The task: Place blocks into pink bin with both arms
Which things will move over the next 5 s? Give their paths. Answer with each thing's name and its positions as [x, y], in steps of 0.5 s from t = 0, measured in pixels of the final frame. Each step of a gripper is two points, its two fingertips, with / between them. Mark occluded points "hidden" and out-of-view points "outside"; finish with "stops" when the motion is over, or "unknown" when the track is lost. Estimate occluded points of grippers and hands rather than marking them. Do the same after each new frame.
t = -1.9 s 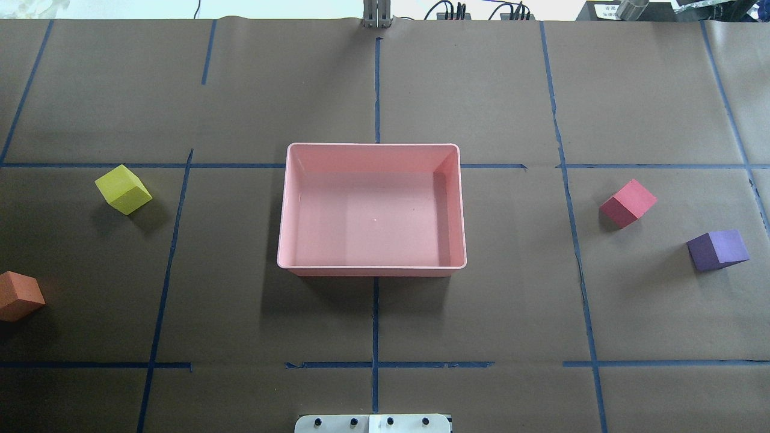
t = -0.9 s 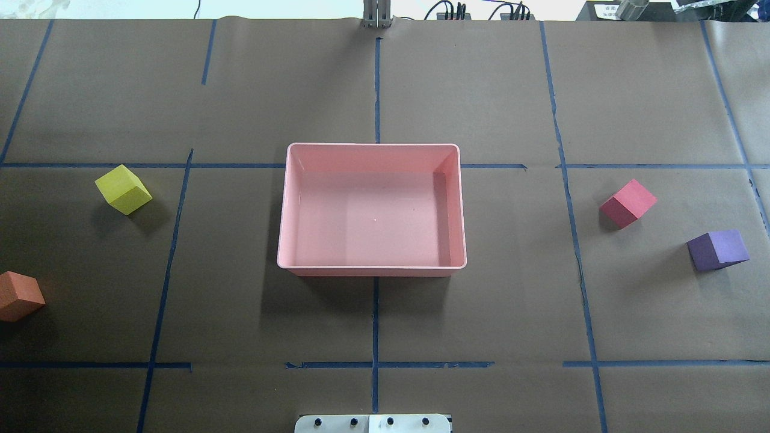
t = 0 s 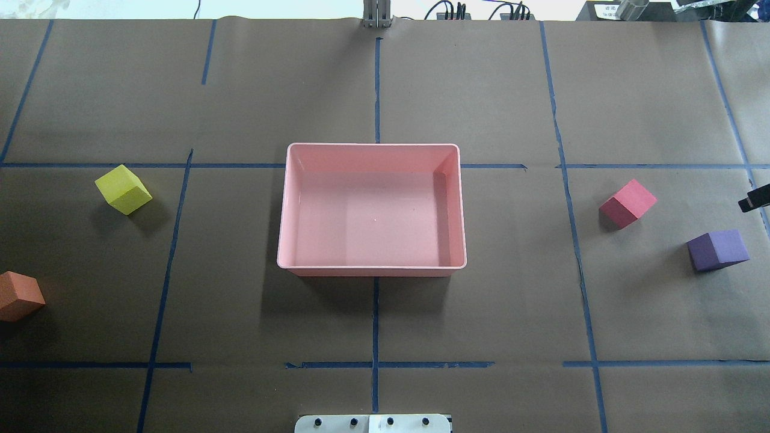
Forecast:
purple block: [718, 250] [718, 250] [718, 250] [710, 241] [695, 226] [681, 211] [577, 201] [475, 194] [453, 201] [430, 209] [430, 209]
robot's right gripper: [746, 207]/outside [711, 217]/[753, 209] [708, 242]/[749, 234] [706, 254]/[746, 245] [704, 247]/[730, 241] [668, 218]/[694, 213] [573, 187]/[603, 187] [450, 190]/[483, 193] [410, 196]/[458, 201] [423, 174]/[475, 179] [491, 140]/[542, 138]

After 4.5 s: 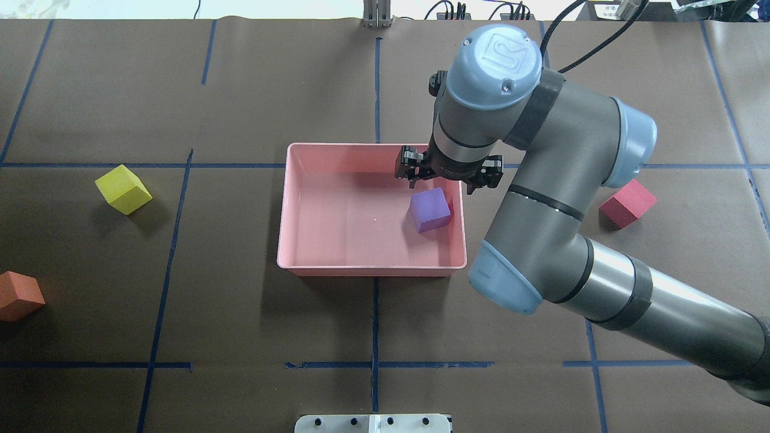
yellow block: [123, 189] [123, 189] [123, 189] [123, 189] [123, 189] [125, 190] [140, 183] [173, 171] [260, 177] [319, 188] [341, 206]
robot's left gripper: outside outside [22, 168]/[56, 188] [81, 172]/[108, 195] [99, 176]/[125, 199] [114, 184]/[138, 206] [130, 181]/[146, 197] [174, 155]/[195, 163] [256, 167]/[283, 164] [311, 194]/[347, 188] [310, 202]/[359, 193]
robot's right gripper: [419, 178]/[472, 183] [482, 143]/[534, 142] [583, 123]/[631, 112] [672, 126]/[717, 109] [682, 129]/[727, 111] [683, 129]/[728, 112] [684, 131]/[729, 114] [684, 132]/[729, 115] [681, 133]/[726, 116] [679, 136]/[723, 119] [654, 159]/[694, 139]

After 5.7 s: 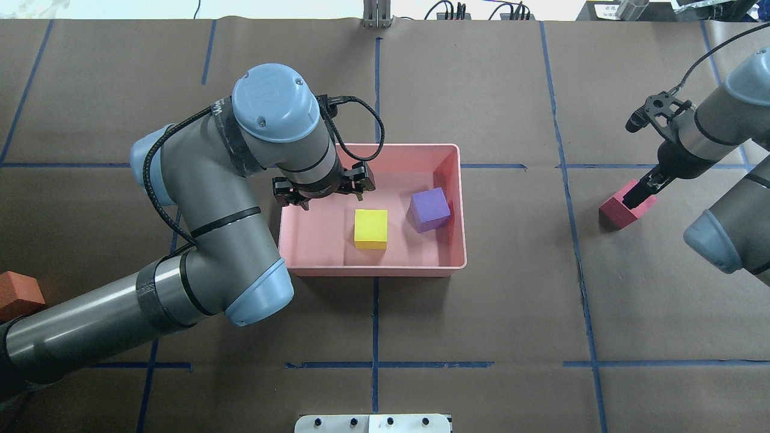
red block: [628, 203] [628, 203] [628, 203] [621, 193] [601, 179] [540, 170] [468, 214] [407, 251] stops
robot's left gripper: [308, 203]/[357, 195] [309, 204]/[357, 195] [309, 204]/[358, 195] [310, 203]/[359, 194] [297, 206]/[347, 201] [247, 206]/[296, 216] [200, 186]/[244, 206] [155, 175]/[195, 199] [70, 179]/[110, 204] [15, 215]/[48, 246] outside/[5, 281]
robot's right gripper: [627, 205]/[659, 180] [621, 219]/[651, 195] [615, 226]/[644, 202] [614, 218]/[634, 202] [588, 190]/[613, 178] [518, 174]/[551, 172] [422, 212]/[456, 217] [386, 239]/[435, 246] [420, 209]/[472, 210] [487, 177]/[537, 170] [538, 176]/[587, 163]

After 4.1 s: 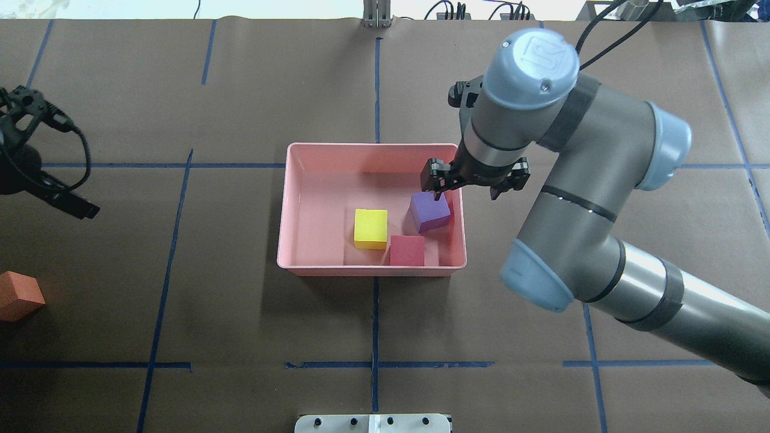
orange block: [18, 296] [18, 296] [18, 296] [18, 296] [18, 296] [18, 296] [20, 296] [26, 293] [59, 268] [126, 226] [209, 192]
robot's left gripper: [56, 186]/[95, 212] [6, 223]/[35, 256] outside/[2, 286] outside/[0, 301] outside outside/[3, 313] [1, 290]/[16, 322] [22, 287]/[33, 311] [56, 263]/[66, 283] [124, 212]/[141, 224] [240, 189]/[265, 187]
robot's right gripper: [433, 199]/[485, 199] [502, 175]/[552, 166] [542, 176]/[590, 163] [545, 178]/[594, 164] [547, 179]/[595, 166] [549, 180]/[597, 167] [550, 181]/[598, 168] [550, 181]/[598, 168] [548, 180]/[597, 167] [551, 180]/[599, 166] [555, 181]/[602, 166]

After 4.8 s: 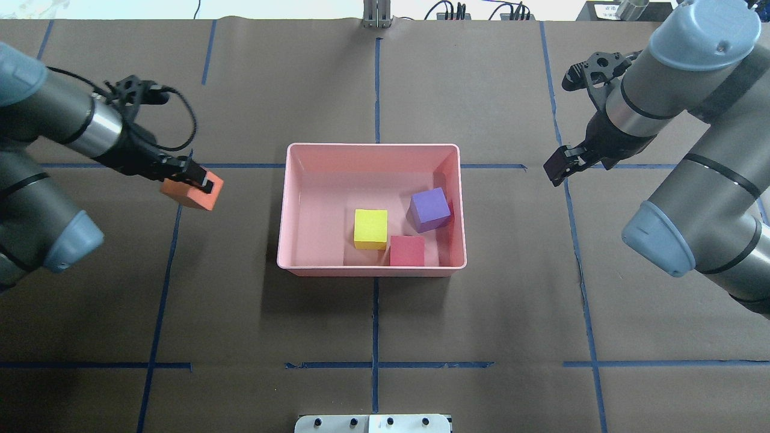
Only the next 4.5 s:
orange block: [192, 188] [233, 197] [273, 207] [313, 217] stops
robot's left gripper: [189, 188]/[211, 191] [292, 190]/[324, 184] [284, 195]/[333, 188] [212, 189]/[258, 197] [70, 155]/[108, 175] outside outside outside outside outside
robot's right gripper: [554, 181]/[601, 166] [555, 181]/[602, 166] [556, 182]/[603, 166] [577, 173]/[624, 156] [680, 167]/[723, 146] outside outside stops

